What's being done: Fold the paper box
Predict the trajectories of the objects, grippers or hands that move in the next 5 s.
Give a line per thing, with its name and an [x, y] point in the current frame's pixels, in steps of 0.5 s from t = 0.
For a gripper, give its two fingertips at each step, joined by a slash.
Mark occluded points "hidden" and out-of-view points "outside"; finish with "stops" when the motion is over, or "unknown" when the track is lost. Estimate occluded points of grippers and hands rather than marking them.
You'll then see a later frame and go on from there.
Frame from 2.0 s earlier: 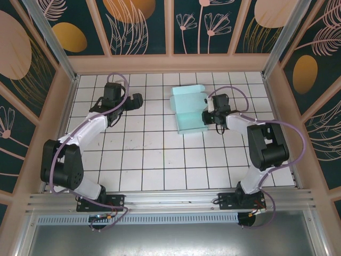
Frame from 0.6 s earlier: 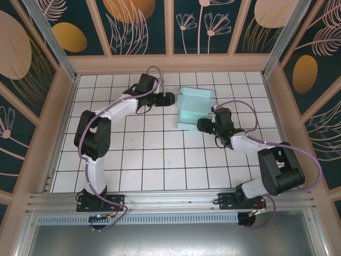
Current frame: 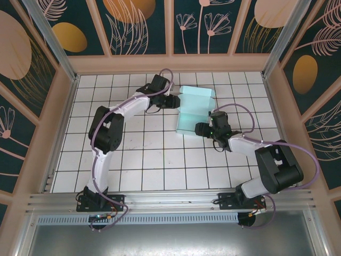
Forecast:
light blue paper box: [195, 111] [194, 111] [188, 115] [186, 116] [188, 117] [188, 117] [188, 118] stops
robot's left gripper: [172, 105]/[178, 104] [179, 105]/[179, 105] [173, 106]/[173, 106] [173, 107]/[173, 107] [174, 108]/[174, 108] [175, 109]/[175, 109] [174, 109]/[174, 109] [170, 103]/[179, 109] [165, 100]/[174, 106] [168, 107]/[176, 112] [161, 124]/[169, 129]
robot's right gripper: [198, 127]/[210, 129] [199, 126]/[211, 127] [206, 111]/[218, 112] [205, 109]/[215, 110] [204, 116]/[208, 115] [204, 117]/[208, 117] [207, 114]/[207, 114] [208, 114]/[208, 114] [211, 105]/[211, 105] [207, 107]/[218, 108] [207, 110]/[217, 112]

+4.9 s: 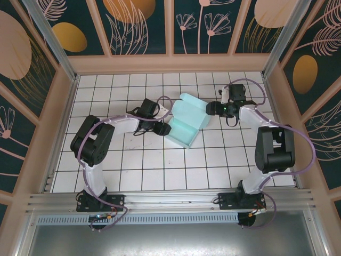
light blue paper box: [188, 121] [188, 121] [187, 121] [187, 121] [187, 121] [188, 121] [187, 119] [184, 111] [180, 111] [182, 114] [180, 117]
robot's left gripper: [161, 125]/[169, 130] [161, 123]/[169, 128] [161, 122]/[169, 127] [160, 118]/[170, 124] [164, 105]/[170, 107] [168, 110]/[170, 111] [170, 110]/[170, 110] [167, 101]/[167, 101] [167, 100]/[167, 100] [169, 103]/[169, 103] [166, 107]/[166, 107]
robot's right gripper: [208, 110]/[219, 111] [206, 113]/[211, 113] [206, 116]/[209, 117] [205, 115]/[205, 115] [205, 111]/[205, 111] [204, 110]/[204, 110] [203, 109]/[203, 109] [199, 102]/[199, 102] [197, 105]/[197, 105] [198, 110]/[198, 110] [194, 114]/[194, 114]

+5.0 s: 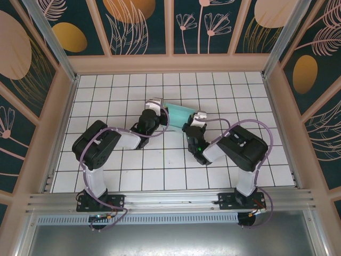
robot's left gripper: [166, 107]/[166, 107] [165, 108]/[165, 108] [164, 111]/[164, 111] [165, 111]/[165, 111] [166, 111]/[166, 111] [167, 110]/[167, 110] [168, 111]/[168, 111] [165, 115]/[170, 116] [159, 118]/[168, 121] [158, 110]/[173, 115] [158, 102]/[173, 102]
robot's right gripper: [194, 114]/[194, 114] [192, 117]/[192, 117] [191, 120]/[191, 120] [181, 125]/[192, 125] [184, 132]/[198, 130] [184, 119]/[199, 116] [193, 88]/[206, 89] [183, 108]/[194, 109] [183, 113]/[194, 114] [181, 119]/[194, 118] [182, 118]/[195, 118]

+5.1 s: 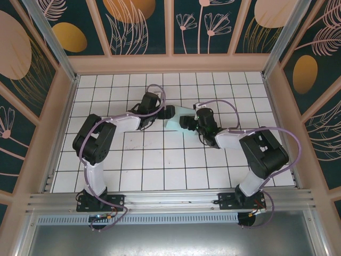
light blue paper box: [181, 120] [183, 120] [183, 120] [182, 117] [183, 113] [185, 108] [186, 103] [188, 101] [184, 112] [184, 115] [184, 117]
robot's left gripper: [158, 110]/[172, 109] [165, 114]/[171, 114] [170, 113]/[170, 113] [168, 113]/[168, 113] [167, 113]/[167, 113] [154, 120]/[165, 120] [141, 99]/[157, 107] [152, 101]/[167, 117] [161, 107]/[171, 119] [169, 113]/[174, 121] [170, 115]/[173, 121]
robot's right gripper: [183, 118]/[196, 117] [199, 112]/[209, 116] [195, 121]/[203, 127] [192, 121]/[199, 127] [189, 116]/[193, 120] [190, 114]/[193, 117] [198, 104]/[201, 106] [201, 102]/[203, 104] [198, 111]/[199, 113] [198, 116]/[198, 118] [198, 116]/[198, 119]

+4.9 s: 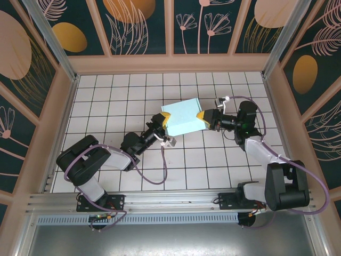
light blue paper box: [184, 117] [184, 116] [178, 116] [177, 121] [178, 129] [180, 138] [181, 138] [182, 138] [183, 137] stops
robot's left gripper: [170, 115]/[173, 121] [171, 116]/[175, 122] [165, 115]/[170, 122] [164, 122]/[169, 128] [168, 136]/[170, 142] [170, 136]/[172, 143] [171, 137]/[173, 143] [172, 136]/[173, 143] [172, 136]/[174, 143] stops
robot's right gripper: [198, 116]/[198, 119] [198, 113]/[199, 117] [207, 104]/[212, 106] [206, 109]/[215, 106] [192, 121]/[201, 117] [193, 125]/[202, 119] [193, 129]/[201, 123] [199, 129]/[203, 127] [202, 129]/[202, 129] [202, 128]/[202, 128] [199, 128]/[199, 128]

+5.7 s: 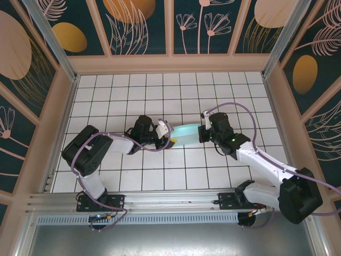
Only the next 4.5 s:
robot's left gripper: [173, 134]/[175, 141] [170, 133]/[175, 142] [162, 127]/[173, 139] [158, 118]/[172, 125] [162, 129]/[170, 129] [162, 136]/[173, 135] [166, 138]/[172, 137] [169, 140]/[173, 139] stops

